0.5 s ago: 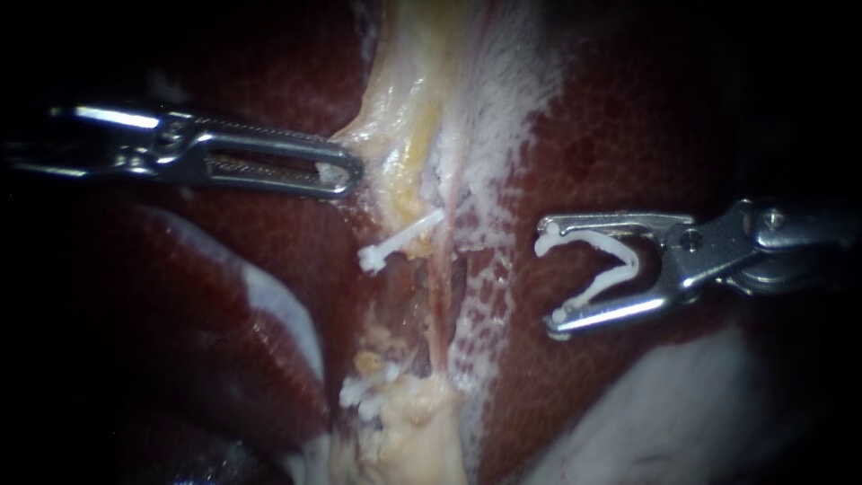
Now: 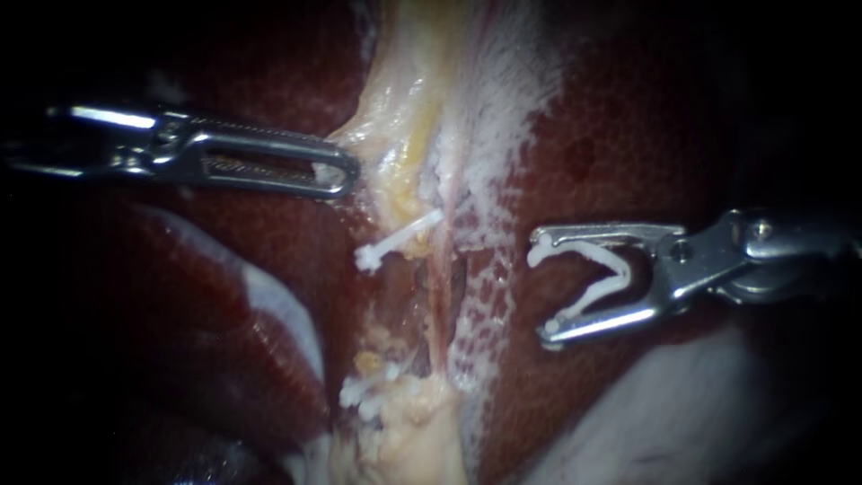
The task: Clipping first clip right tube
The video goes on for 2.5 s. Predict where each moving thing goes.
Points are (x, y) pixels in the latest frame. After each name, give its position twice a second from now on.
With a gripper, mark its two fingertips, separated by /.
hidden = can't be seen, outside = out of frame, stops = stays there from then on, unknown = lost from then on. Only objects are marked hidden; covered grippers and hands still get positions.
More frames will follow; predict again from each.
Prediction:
open white clip: (579, 280) (516, 329) (465, 327) (434, 335) (422, 358) (435, 360)
yellowish gallbladder tissue: (404, 119) (370, 108) stops
left gripper: (358, 176)/(352, 162) (284, 127)/(277, 112) stops
right gripper: (532, 236)/(543, 341) (471, 287)/(477, 381) (424, 287)/(430, 372) (393, 302)/(397, 385) (380, 330)/(392, 410) (392, 334)/(405, 412)

